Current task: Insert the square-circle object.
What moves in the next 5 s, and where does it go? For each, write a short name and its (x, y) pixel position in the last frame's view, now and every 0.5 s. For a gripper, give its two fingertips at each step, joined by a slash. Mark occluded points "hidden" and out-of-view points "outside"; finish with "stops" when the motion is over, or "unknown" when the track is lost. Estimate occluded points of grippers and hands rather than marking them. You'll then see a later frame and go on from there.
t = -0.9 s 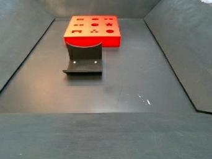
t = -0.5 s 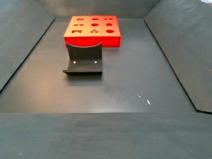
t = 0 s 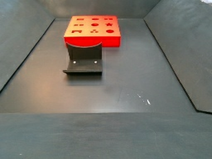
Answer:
blue two-pronged square-circle peg: hidden (104, 1) (105, 1) (108, 1) (111, 2) (108, 2) (107, 3) (107, 4) (107, 6) (108, 8) (109, 9)

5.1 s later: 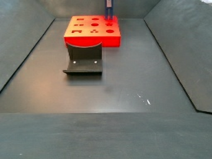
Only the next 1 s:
robot gripper: (109, 7)/(109, 5) (107, 9)/(107, 7) (108, 13)/(108, 11)

